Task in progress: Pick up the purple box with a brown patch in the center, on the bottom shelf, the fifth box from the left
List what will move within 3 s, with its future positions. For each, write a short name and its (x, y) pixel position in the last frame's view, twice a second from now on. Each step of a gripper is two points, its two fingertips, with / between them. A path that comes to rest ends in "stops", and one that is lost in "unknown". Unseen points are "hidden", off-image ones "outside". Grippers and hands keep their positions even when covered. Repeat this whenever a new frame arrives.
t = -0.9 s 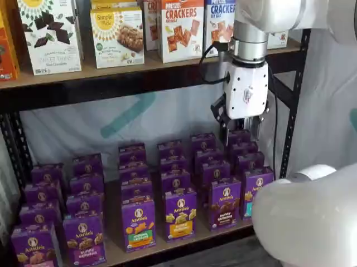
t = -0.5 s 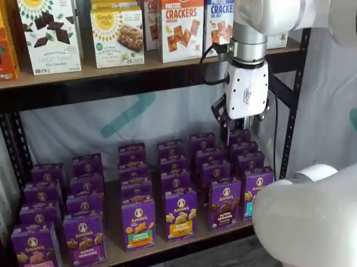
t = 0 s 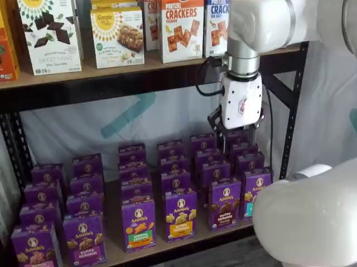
robot gripper: (224, 153)/(254, 146) (219, 173)/(249, 166) (215, 191)/(243, 185) (211, 205)/(239, 199) (210, 214)/(236, 208) (211, 216)/(236, 210) (212, 211)/(236, 205)

